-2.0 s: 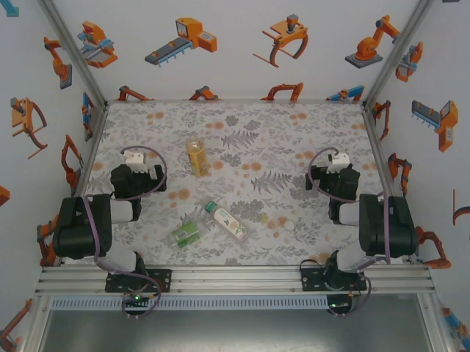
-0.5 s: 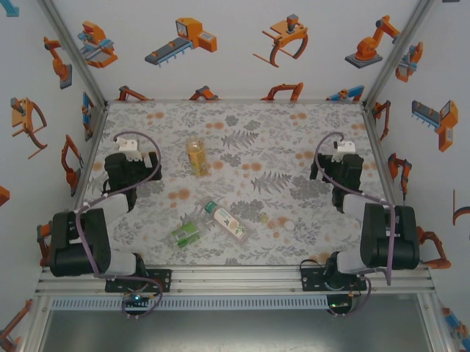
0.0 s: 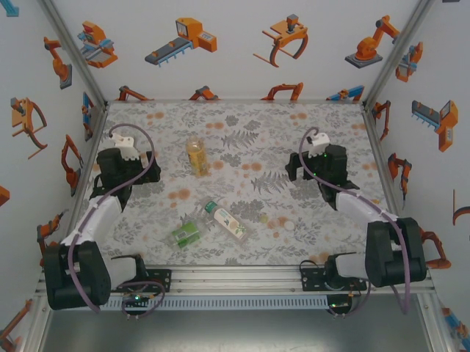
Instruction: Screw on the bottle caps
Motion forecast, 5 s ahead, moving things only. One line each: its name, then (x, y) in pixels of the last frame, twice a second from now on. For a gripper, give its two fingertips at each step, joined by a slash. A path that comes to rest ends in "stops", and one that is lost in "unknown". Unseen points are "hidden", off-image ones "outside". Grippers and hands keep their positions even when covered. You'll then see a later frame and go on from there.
yellow-label bottle: (197, 156) (197, 156) (197, 156) (197, 156) (202, 156) (214, 156) (234, 159) (245, 157) (242, 158) (243, 155) (236, 152)
robot's left gripper: (134, 160)/(158, 159) (132, 165)/(157, 163) (129, 168)/(155, 166) (134, 168)/(160, 167) (137, 167)/(162, 167) (155, 165)/(177, 168) (188, 151)/(202, 163) (220, 128)/(226, 152) (243, 140)/(240, 165) (252, 149)/(247, 168) (253, 152)/(248, 168)
robot's right gripper: (288, 156)/(310, 151) (234, 160)/(251, 148) (196, 152)/(211, 137) (182, 148)/(196, 135) (182, 145)/(192, 136) (198, 142)/(210, 133) (219, 143)/(232, 133) (231, 138)/(242, 126) (228, 142)/(236, 128) (229, 138)/(236, 123) (229, 138)/(236, 123)

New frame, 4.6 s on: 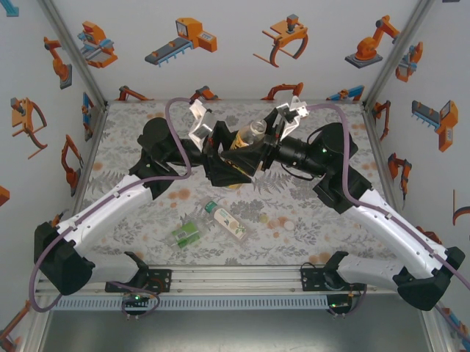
yellow-label bottle: (243, 154) (234, 151) (225, 148) (206, 139) (207, 141) (208, 142) (209, 141) (210, 140) (210, 140) (209, 141) (208, 143)
robot's left gripper: (253, 151)/(248, 168) (252, 153)/(248, 169) (227, 142)/(233, 156) (205, 136)/(215, 144) (206, 137)/(216, 145) (209, 138)/(218, 145) (211, 137)/(220, 144) (212, 137)/(220, 144) (212, 137)/(220, 144) (211, 140)/(220, 145) (210, 140)/(219, 146)
robot's right gripper: (229, 138)/(236, 122) (231, 141)/(238, 125) (256, 138)/(267, 125) (260, 159)/(274, 155) (259, 188)/(272, 187) (257, 201)/(269, 201) (257, 204)/(268, 204) (257, 206)/(268, 206) (256, 207)/(266, 207) (263, 184)/(272, 186) (255, 198)/(264, 198)

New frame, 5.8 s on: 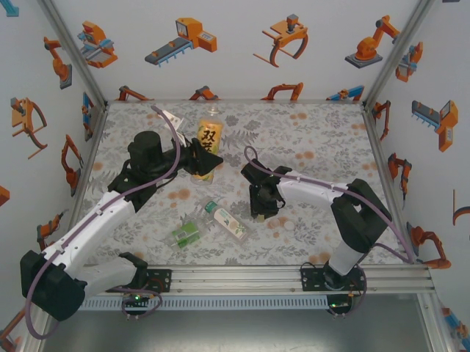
pale yellow bottle cap: (261, 218) (261, 218) (262, 216) (262, 211) (263, 207) (266, 202) (268, 198) stops
robot's right gripper: (254, 206)/(264, 206) (254, 205)/(265, 205) (254, 206)/(265, 206) (256, 208)/(262, 208) (261, 188)/(265, 190) (267, 183)/(274, 186) (268, 179)/(278, 182) (264, 186)/(274, 187) stops

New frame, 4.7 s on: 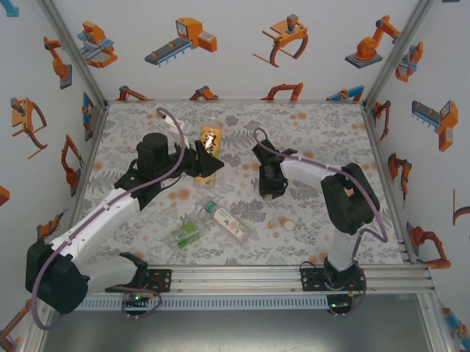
yellow-label bottle: (209, 151) (208, 156) (208, 171) (208, 189) (205, 199) (201, 206) (202, 207) (203, 206) (205, 204) (207, 202) (209, 201)
pale yellow bottle cap: (269, 197) (268, 194) hidden (248, 175) (242, 186) (235, 197) (235, 199) (236, 198) (238, 196) (239, 194) (241, 192)
robot's left gripper: (210, 149)/(220, 151) (209, 153)/(219, 157) (211, 167)/(218, 178) (212, 183)/(215, 198) (207, 193)/(209, 210) (206, 200)/(206, 218) (207, 202)/(207, 219) (210, 199)/(210, 216) (212, 199)/(213, 216) (214, 196)/(214, 214) (214, 194)/(215, 212)
robot's right gripper: (264, 186)/(273, 186) (264, 181)/(272, 182) (254, 159)/(261, 158) (246, 160)/(252, 156) (240, 179)/(241, 170) (232, 194)/(232, 183) (232, 197)/(231, 186) (236, 197)/(235, 185) (237, 197)/(237, 185) (237, 195)/(237, 182) (239, 194)/(239, 181)

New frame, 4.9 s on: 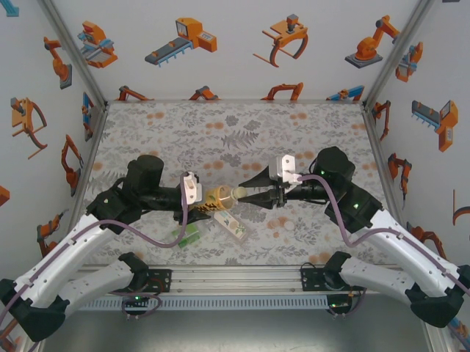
yellow-label bottle: (209, 201) (209, 200) (209, 200) (209, 195) (207, 185) (206, 183) (204, 183) (197, 183) (201, 180) (203, 172) (203, 172)
pale yellow bottle cap: (241, 192) (241, 192) (241, 192) hidden hidden hidden hidden hidden (261, 202) stops
robot's left gripper: (214, 194)/(215, 212) (215, 194)/(216, 212) (216, 194)/(216, 212) (216, 192)/(217, 210) (209, 181)/(215, 196) (206, 178)/(214, 190) (210, 178)/(218, 188) (198, 177)/(208, 187) (200, 174)/(211, 184) (204, 166)/(215, 176) (203, 167)/(214, 177)
robot's right gripper: (239, 194)/(239, 181) (240, 194)/(240, 181) (240, 194)/(240, 181) (244, 188)/(246, 175) (257, 163)/(265, 158) (264, 181)/(272, 180) (264, 185)/(272, 185) (261, 185)/(269, 184) (259, 190)/(267, 189) (256, 193)/(269, 191) (256, 193)/(267, 192)

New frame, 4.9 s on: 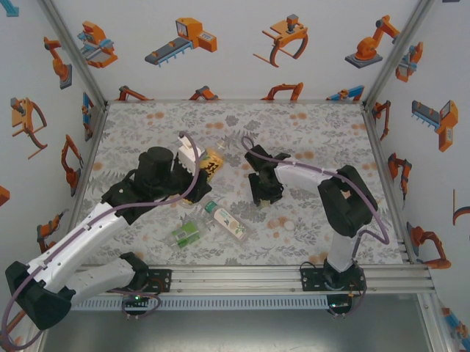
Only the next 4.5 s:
yellow-label bottle: (203, 172) (203, 173) (203, 175) (203, 175) (206, 177) (206, 194) (207, 198) (207, 197) stops
pale yellow bottle cap: (263, 203) (263, 203) (263, 203) (263, 203) hidden hidden (245, 190) (243, 191) stops
robot's left gripper: (203, 167)/(214, 177) (203, 167)/(214, 177) (203, 168)/(214, 178) (203, 169)/(214, 179) (205, 172)/(215, 183) (207, 186)/(211, 202) (207, 193)/(208, 211) (209, 188)/(210, 207) stops
robot's right gripper: (256, 193)/(268, 192) (257, 193)/(267, 192) (258, 192)/(266, 192) (258, 191)/(267, 191) (259, 185)/(267, 184) (249, 173)/(255, 167) (243, 185)/(243, 174) (240, 191)/(239, 180) (238, 187)/(238, 176) (236, 188)/(236, 177)

